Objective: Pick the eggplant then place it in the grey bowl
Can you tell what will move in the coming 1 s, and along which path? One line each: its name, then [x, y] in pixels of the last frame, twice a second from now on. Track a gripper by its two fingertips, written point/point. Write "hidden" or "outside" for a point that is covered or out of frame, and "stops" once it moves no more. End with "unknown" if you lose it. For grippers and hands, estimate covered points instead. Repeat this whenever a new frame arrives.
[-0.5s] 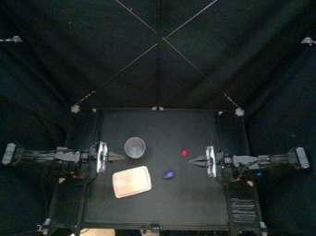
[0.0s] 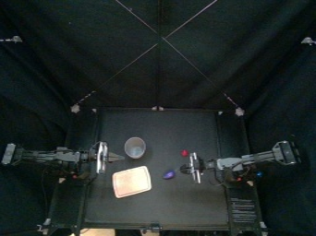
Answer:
right gripper: [180, 168]/[180, 170] [169, 169]/[171, 185] [166, 169]/[168, 181]

